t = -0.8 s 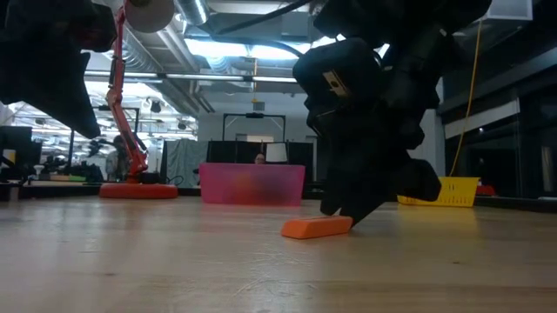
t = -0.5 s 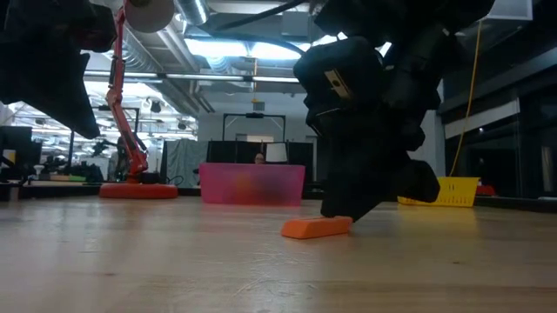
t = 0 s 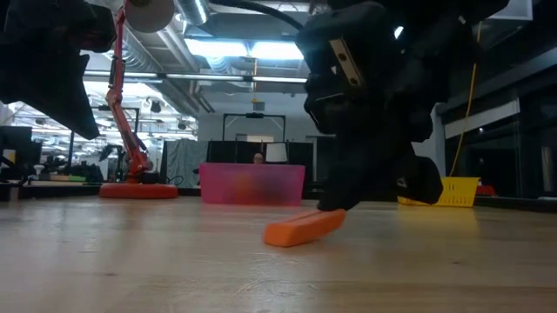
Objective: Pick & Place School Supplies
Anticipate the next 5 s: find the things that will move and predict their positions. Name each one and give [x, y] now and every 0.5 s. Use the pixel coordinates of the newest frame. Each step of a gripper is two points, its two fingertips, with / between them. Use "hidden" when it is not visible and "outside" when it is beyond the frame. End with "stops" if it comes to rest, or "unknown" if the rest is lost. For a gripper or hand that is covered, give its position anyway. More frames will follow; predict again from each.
orange eraser: [305, 228] [279, 142] [368, 155] hidden hidden hidden hidden hidden hidden hidden hidden
robot's left gripper: [94, 139]/[94, 139] [97, 139]/[97, 139] [100, 137]/[100, 137] [106, 134]/[106, 134] [116, 129]/[116, 128] [162, 90]/[163, 90] [237, 58]/[237, 57] [202, 61]/[202, 60] [158, 82]/[157, 82] [142, 94]/[142, 94] [140, 108]/[140, 108]
robot's right gripper: [328, 213]/[328, 214] [296, 134]/[296, 134] [378, 144]/[378, 144] [414, 151]/[414, 151] [408, 156]/[417, 154] [385, 109]/[397, 111] [395, 62]/[400, 73] [422, 33]/[426, 45] [424, 26]/[426, 39] [424, 22]/[426, 34] [409, 39]/[408, 51]

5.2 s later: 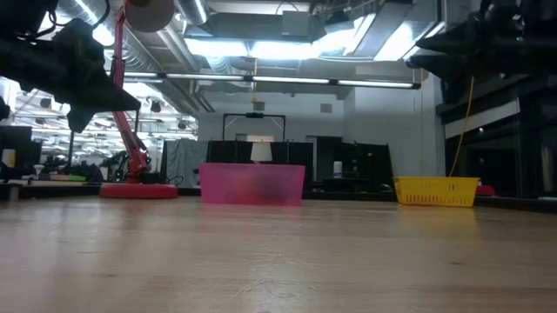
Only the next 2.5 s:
robot's right gripper: [413, 44]/[409, 59] [458, 26]/[442, 45] [471, 46]/[454, 66] [484, 36]/[464, 58] stops

